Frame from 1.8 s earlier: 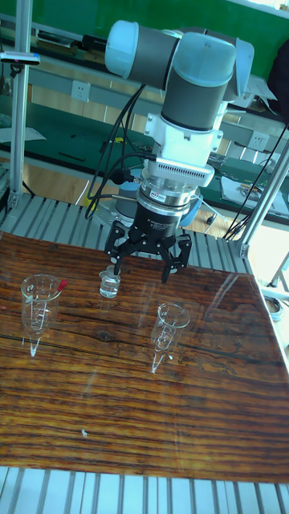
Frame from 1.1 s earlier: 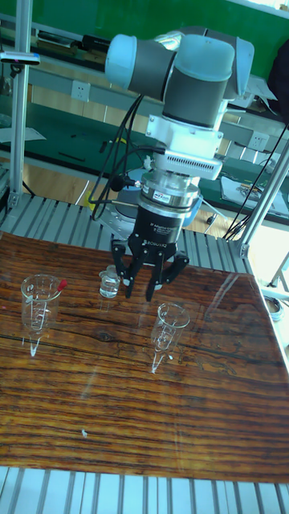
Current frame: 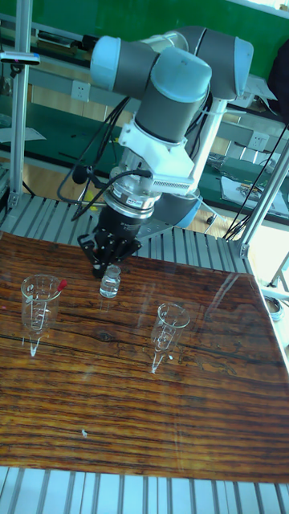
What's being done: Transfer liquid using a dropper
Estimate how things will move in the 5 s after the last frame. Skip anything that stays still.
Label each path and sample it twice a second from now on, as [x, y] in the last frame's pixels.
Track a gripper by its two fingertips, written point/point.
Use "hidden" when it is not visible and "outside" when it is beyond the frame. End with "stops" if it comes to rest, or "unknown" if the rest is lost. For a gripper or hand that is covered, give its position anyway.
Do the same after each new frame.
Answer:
black two-finger gripper: [96, 276]/[99, 277] [78, 272]/[82, 273] [64, 268]/[68, 268] [66, 276]/[76, 274] [67, 283]/[84, 280] [65, 284]/[81, 281] [62, 284]/[78, 282] [59, 285]/[75, 283] [60, 283]/[77, 281] [60, 282]/[78, 279] [61, 280]/[81, 277]

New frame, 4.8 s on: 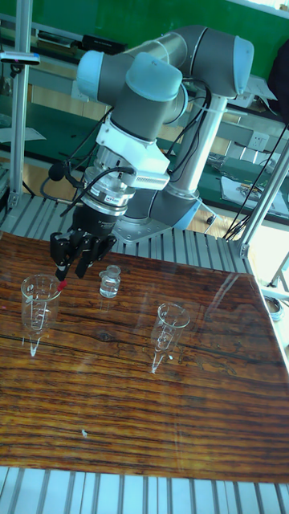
black two-finger gripper: [61, 280]/[79, 277] [63, 280]/[84, 276] [65, 279]/[88, 275] [62, 283]/[85, 279] [59, 288]/[82, 284] [56, 293]/[78, 289] [55, 292]/[77, 288] [55, 290]/[75, 286] [55, 289]/[74, 285] [55, 292]/[74, 287] [55, 292]/[73, 289]

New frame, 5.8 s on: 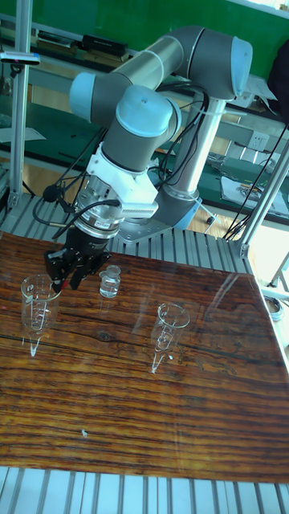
black two-finger gripper: [57, 292]/[73, 289] [57, 291]/[72, 289] [57, 291]/[71, 289] [58, 291]/[70, 289] [58, 291]/[69, 289] [58, 288]/[67, 287] [57, 286]/[65, 285] [57, 286]/[67, 284] [57, 287]/[70, 285] [56, 289]/[72, 285] [59, 290]/[75, 287]

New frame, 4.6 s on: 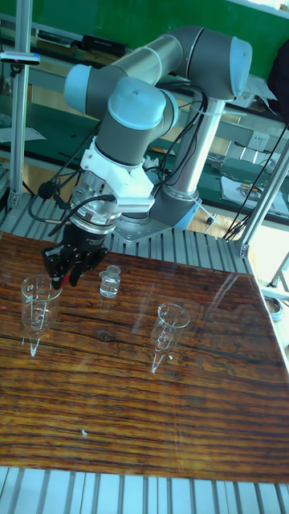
black two-finger gripper: [56, 289]/[72, 285] [60, 290]/[75, 287] [60, 288]/[75, 286] [59, 285]/[73, 283] [59, 284]/[72, 283] [59, 285]/[72, 285] [59, 286]/[72, 286] [59, 286]/[71, 286] [58, 287]/[70, 287] [56, 288]/[69, 289] [56, 289]/[68, 290]

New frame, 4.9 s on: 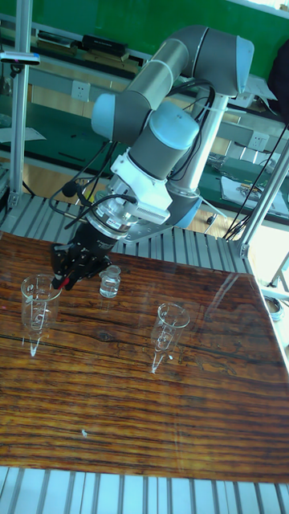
glass dropper with red bulb: [52, 298] [52, 298] [52, 298] [51, 298] [50, 298] [49, 298] [47, 298] [47, 298] [54, 286] [63, 272] [72, 257]
black two-finger gripper: [56, 289]/[68, 290] [57, 289]/[69, 290] [59, 289]/[70, 290] [59, 289]/[69, 290] [59, 289]/[68, 290] [60, 289]/[66, 290] [60, 289]/[64, 290] [59, 287]/[64, 288] [66, 274]/[71, 275] [75, 257]/[80, 259] [84, 241]/[89, 243]

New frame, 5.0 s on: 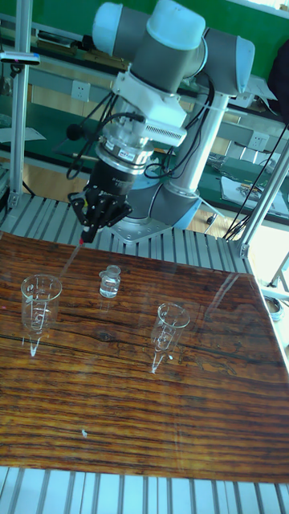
glass dropper with red bulb: [72, 257] [88, 250] [100, 247] [108, 247] [117, 247] [120, 248] [119, 250] [119, 252] [118, 254] [117, 255] [117, 257]
black two-finger gripper: [84, 241]/[89, 243] [100, 235]/[105, 236] [110, 232]/[115, 233] [116, 231]/[121, 232] [123, 231]/[128, 231] [125, 232]/[130, 232] [124, 234]/[129, 234] [123, 235]/[128, 236] [122, 238]/[127, 239] [121, 239]/[126, 240] [121, 241]/[126, 241]

